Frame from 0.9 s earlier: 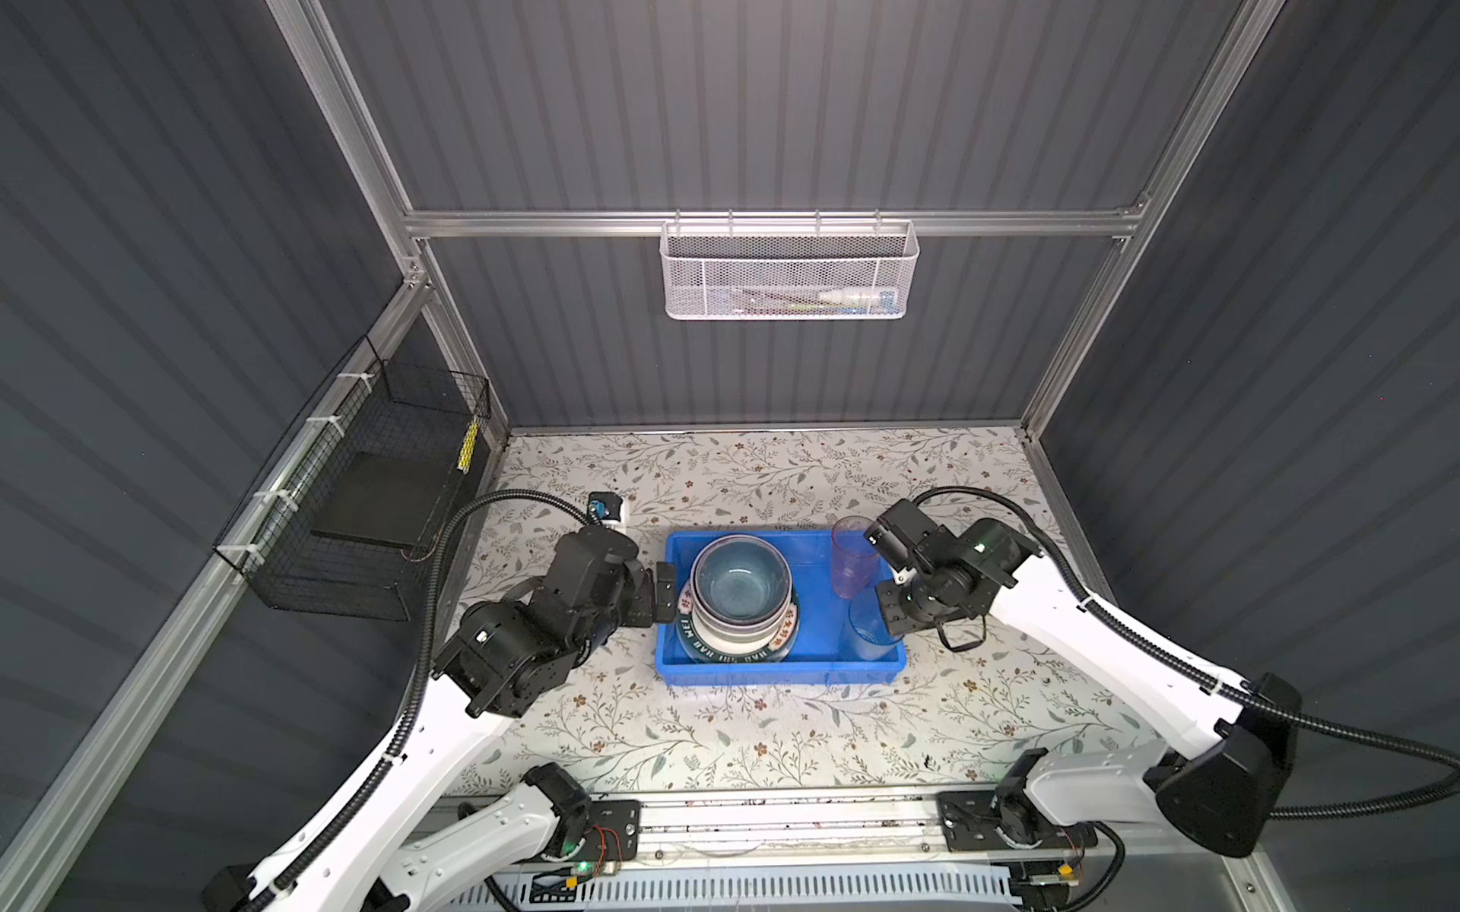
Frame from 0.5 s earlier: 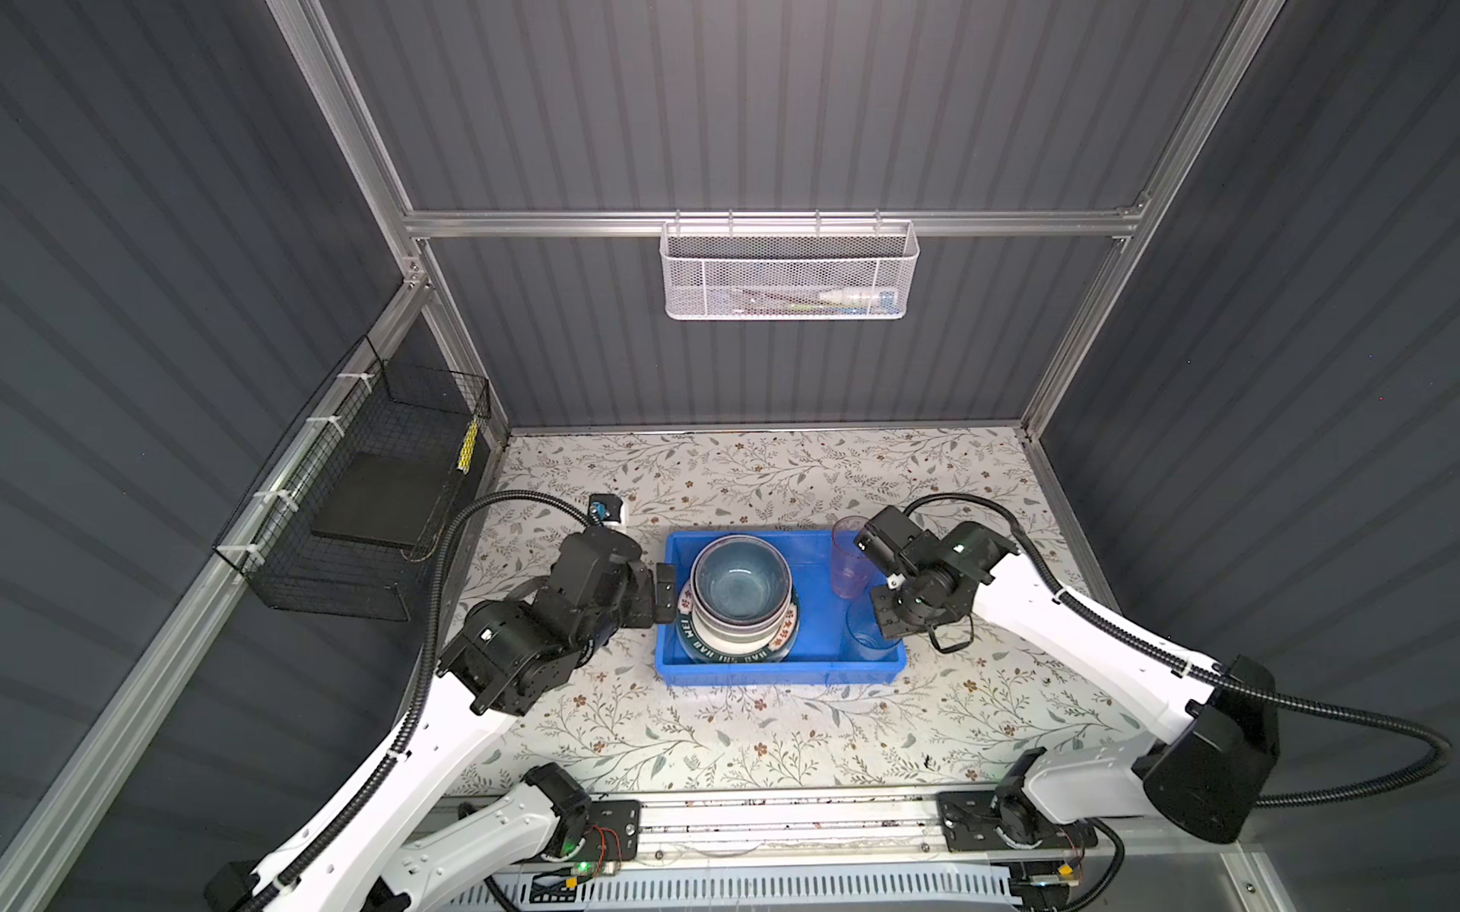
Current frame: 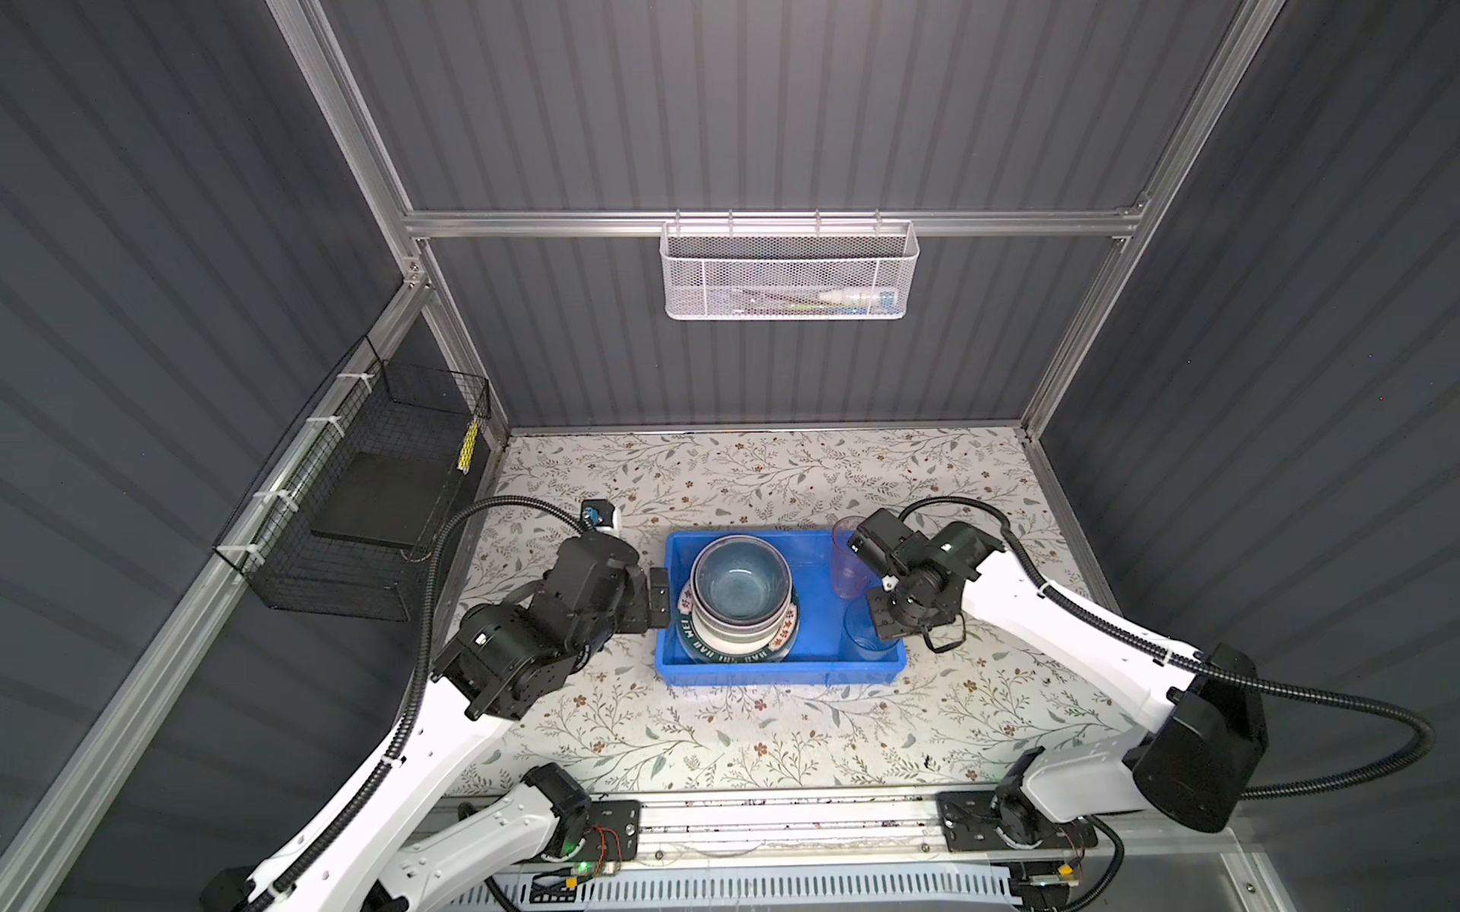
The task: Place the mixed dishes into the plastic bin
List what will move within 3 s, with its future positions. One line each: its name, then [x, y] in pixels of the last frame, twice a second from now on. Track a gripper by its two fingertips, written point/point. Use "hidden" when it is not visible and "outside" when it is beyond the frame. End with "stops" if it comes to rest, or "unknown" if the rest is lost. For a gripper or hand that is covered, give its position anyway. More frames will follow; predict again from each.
robot's left gripper: [593, 578]/[664, 578] [586, 583]/[658, 583] [576, 562]/[646, 561] [545, 552]/[609, 546] [552, 572]/[609, 568] [573, 565]/[626, 563] [564, 553]/[618, 549]
robot's right gripper: [895, 623]/[898, 622] [891, 632]/[915, 628] [880, 564]/[935, 559] [941, 526]/[1007, 528] [971, 541]/[1029, 555] stops

